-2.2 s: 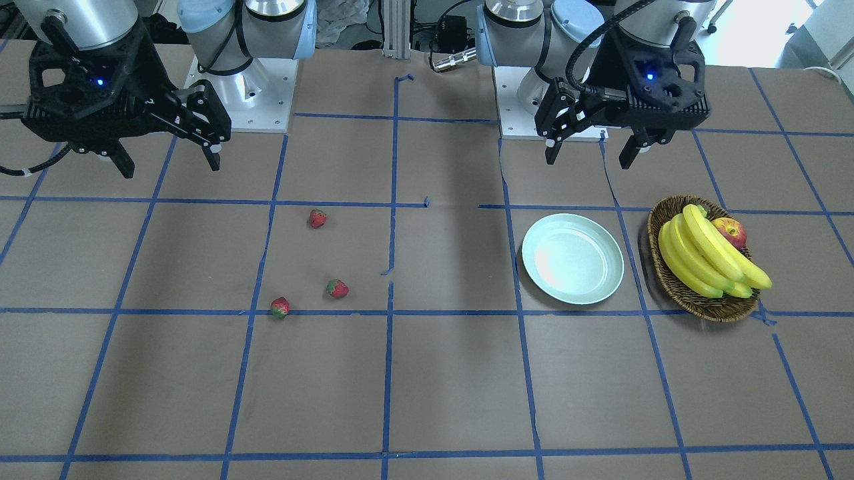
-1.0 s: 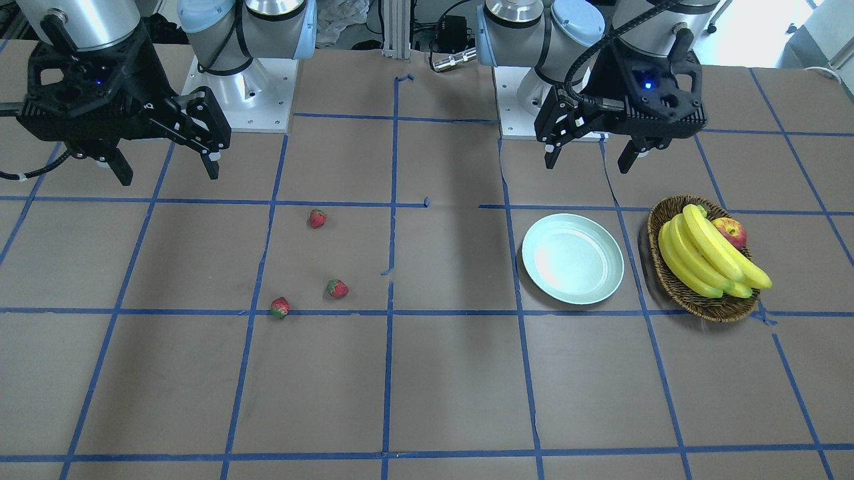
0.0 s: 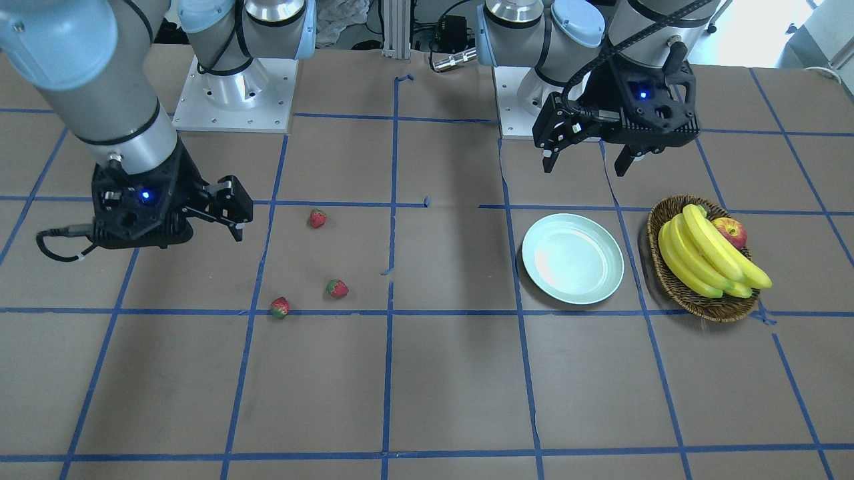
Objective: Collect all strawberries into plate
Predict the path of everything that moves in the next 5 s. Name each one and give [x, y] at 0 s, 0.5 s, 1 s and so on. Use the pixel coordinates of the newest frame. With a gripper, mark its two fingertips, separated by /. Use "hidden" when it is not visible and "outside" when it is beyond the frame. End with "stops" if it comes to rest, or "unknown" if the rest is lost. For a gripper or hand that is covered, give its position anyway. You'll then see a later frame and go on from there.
red strawberry: [280, 308] [280, 308] [280, 308] [280, 308] [295, 305] [330, 297] [365, 289] [384, 279] [402, 270] [416, 261] [416, 261]
robot's right gripper: [238, 238]/[169, 244] [269, 285]/[213, 292] [285, 292]/[237, 298] [295, 298]/[252, 305] [286, 307]/[264, 310] [286, 315]/[269, 317] [365, 296]/[348, 297] [416, 261]/[401, 261] [419, 260]/[377, 262] [369, 278]/[321, 280] [362, 285]/[317, 286]

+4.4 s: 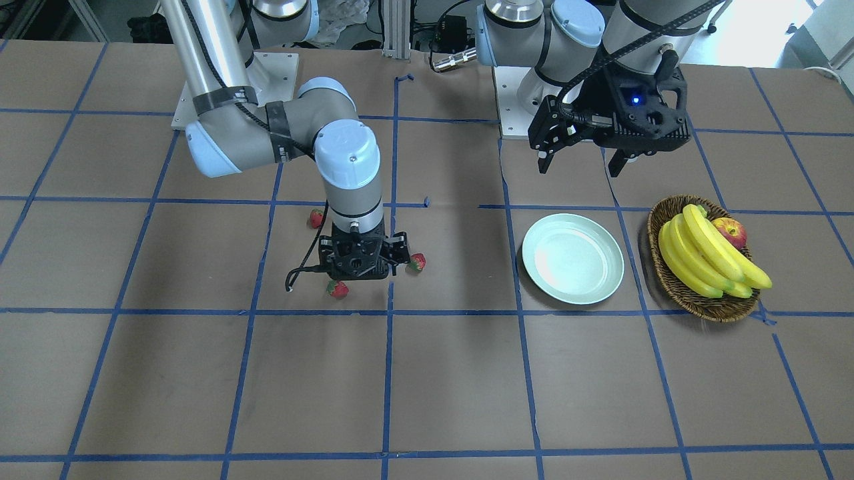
red strawberry: [338, 288] hidden hidden hidden hidden [455, 257] stops
red strawberry: [318, 219] hidden hidden hidden hidden [318, 219] [318, 219] hidden hidden hidden [335, 236]
robot's right gripper: [375, 277]/[327, 279] [362, 284]/[317, 285] [352, 288]/[326, 289] [376, 291]/[356, 291] [454, 256]/[435, 256] [466, 248]/[441, 248] [415, 229]/[366, 230] [351, 219]/[305, 221] [340, 216]/[299, 217] [329, 219]/[308, 219] [352, 237]/[336, 237]

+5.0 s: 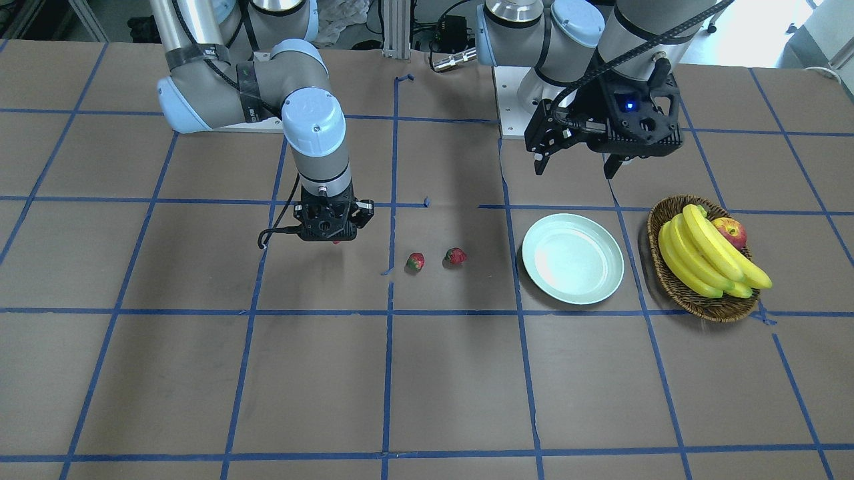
red strawberry: [335, 236] hidden hidden hidden [487, 273] stops
robot's left gripper: [604, 174]/[541, 172] [604, 174]/[541, 171] [604, 173]/[541, 171] [604, 174]/[540, 171] [604, 173]/[541, 171] [606, 172]/[542, 170] [605, 173]/[542, 171] [599, 180]/[538, 179] [569, 219]/[514, 218] [529, 262]/[484, 263] [505, 273]/[470, 278]
robot's right gripper: [349, 236]/[333, 236] [432, 270]/[416, 270] [480, 276]/[464, 276] [502, 266]/[483, 266] [499, 246]/[453, 248] [389, 227]/[333, 231] [284, 191]/[217, 193] [254, 161]/[185, 160] stops

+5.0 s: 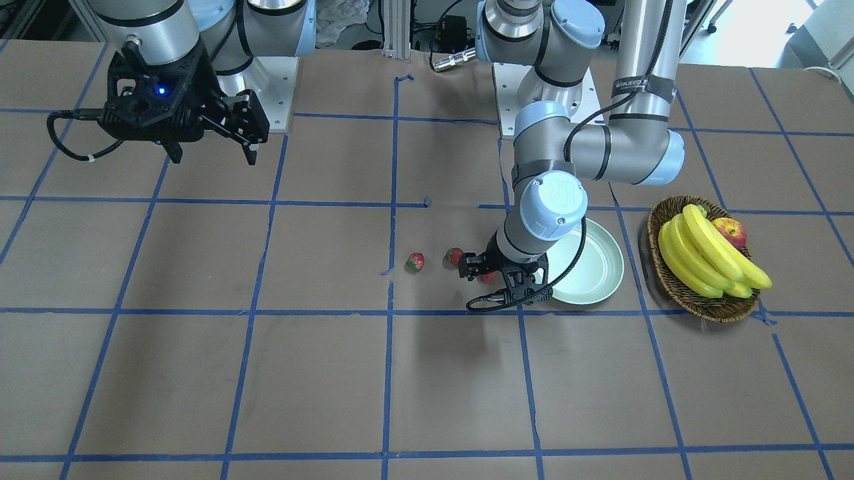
red strawberry: [455, 257] [455, 257] [455, 257] [455, 257] [455, 257] [455, 257] [455, 257] [467, 256] [498, 254] [530, 252] [543, 249]
red strawberry: [487, 273] [492, 275] [498, 277] hidden hidden hidden hidden [563, 228] hidden hidden hidden
robot's left gripper: [506, 273]/[470, 278] [506, 269]/[481, 274] [502, 273]/[487, 276] [537, 262]/[521, 264] [566, 242]/[542, 244] [529, 236]/[491, 252] [474, 245]/[444, 267] [457, 255]/[442, 266] [481, 265]/[468, 272] [540, 250]/[526, 256] [544, 242]/[521, 252]

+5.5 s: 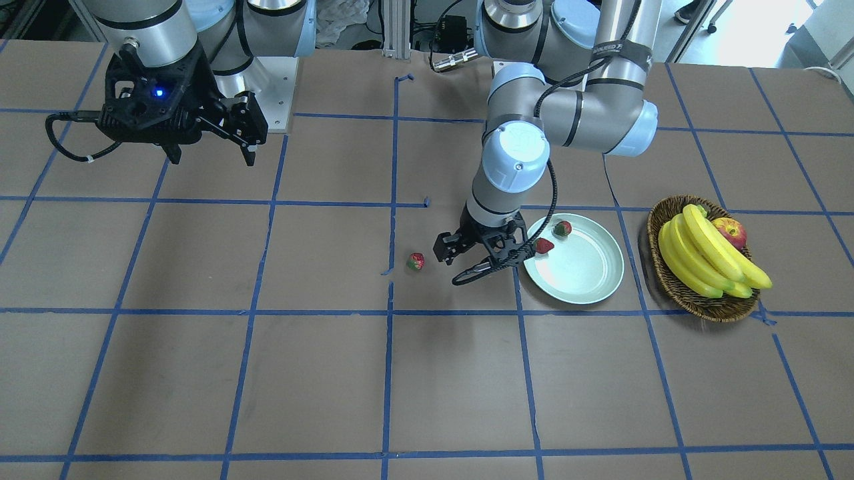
red strawberry: [416, 261] hidden hidden hidden hidden hidden hidden hidden [598, 251] stops
robot's left gripper: [490, 246]/[450, 262] [438, 255]/[402, 266] [426, 261]/[406, 266] [468, 273]/[451, 275] [552, 259]/[535, 259] [585, 247]/[558, 248] [573, 237]/[521, 234] [573, 194]/[511, 185] [593, 184]/[528, 177] [595, 185]/[530, 179] [588, 189]/[523, 185]

